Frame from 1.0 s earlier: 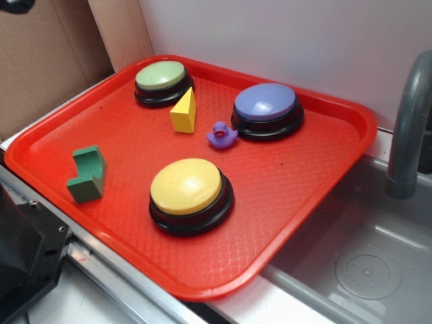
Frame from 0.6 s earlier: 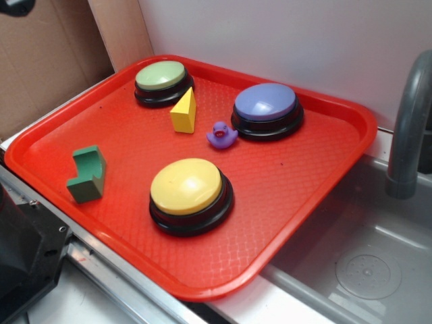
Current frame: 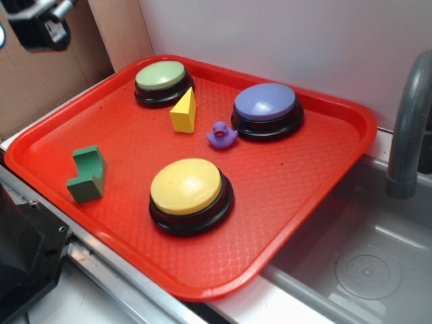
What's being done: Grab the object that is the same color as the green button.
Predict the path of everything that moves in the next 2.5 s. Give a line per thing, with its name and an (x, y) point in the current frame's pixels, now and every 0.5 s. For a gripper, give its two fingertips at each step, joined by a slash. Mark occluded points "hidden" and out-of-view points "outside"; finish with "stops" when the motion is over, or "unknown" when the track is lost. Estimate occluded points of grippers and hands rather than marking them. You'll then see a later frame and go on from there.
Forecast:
green arch block: (87, 174) (87, 174) (87, 174) (87, 174) (88, 176) (87, 165)
robot's right gripper: (2, 46)/(53, 45) (31, 98)/(86, 88) (53, 140)/(104, 128) (72, 164)/(120, 152) (81, 169)/(117, 160) (84, 149)/(120, 141)

